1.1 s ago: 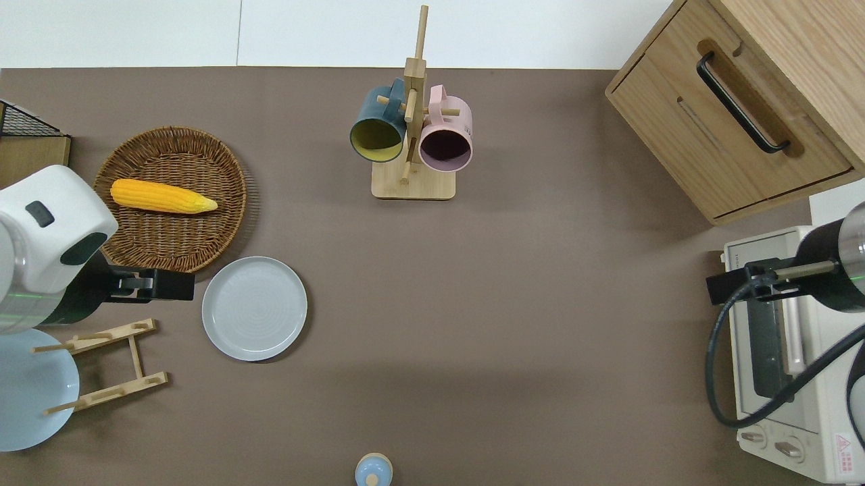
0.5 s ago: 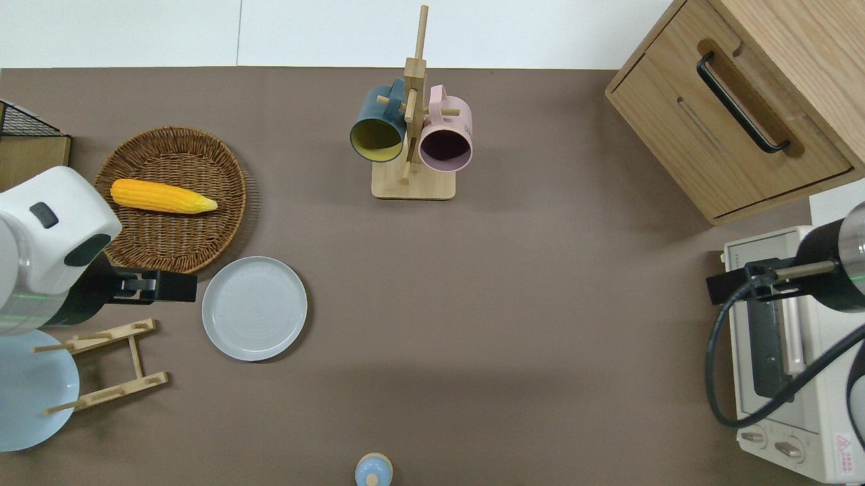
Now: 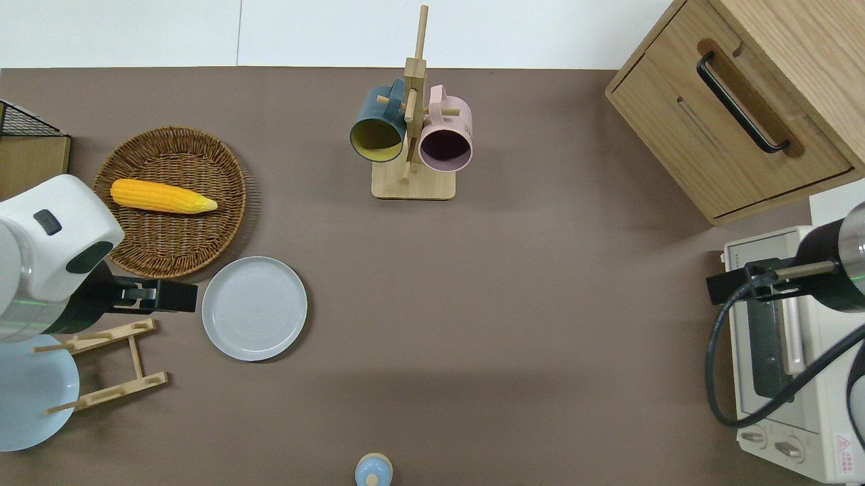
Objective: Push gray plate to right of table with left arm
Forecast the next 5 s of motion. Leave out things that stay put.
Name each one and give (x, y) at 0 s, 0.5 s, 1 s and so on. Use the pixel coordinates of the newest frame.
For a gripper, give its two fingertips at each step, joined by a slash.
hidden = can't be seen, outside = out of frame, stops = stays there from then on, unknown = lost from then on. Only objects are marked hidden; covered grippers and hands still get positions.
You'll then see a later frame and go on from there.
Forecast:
gray plate: (254, 308) (254, 308) (254, 308) (254, 308) (254, 308) (254, 308) (254, 308) (249, 312) (243, 318) (258, 320) (277, 321)
robot's left gripper: (191, 303)/(115, 302) (191, 303)/(115, 303) (188, 305)/(113, 305) (184, 306)/(109, 307) (180, 309)/(113, 310) (195, 317)/(137, 319) (206, 324)/(157, 322) (213, 327)/(178, 324) (204, 326)/(200, 326) (206, 326)/(204, 326) (247, 326)/(245, 327)

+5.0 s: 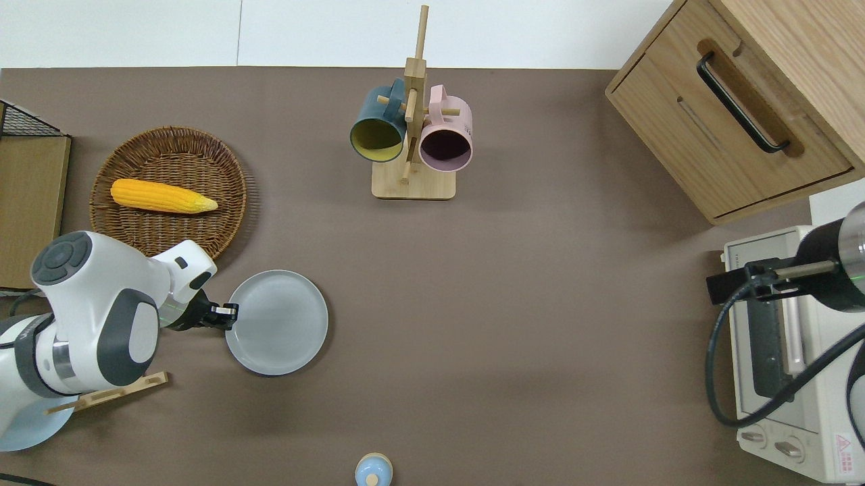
gray plate: (277, 321) (350, 328) (434, 342) (476, 343) (514, 339) stops
robot's left gripper: (247, 326)/(245, 327) (314, 338)/(313, 338) (394, 354)/(392, 354) (442, 357)/(440, 357) (467, 357)/(465, 357) (484, 347)/(455, 356) (448, 337)/(401, 344) (354, 320)/(302, 320) (294, 308)/(236, 306) (248, 298)/(180, 297) (213, 288)/(139, 291)

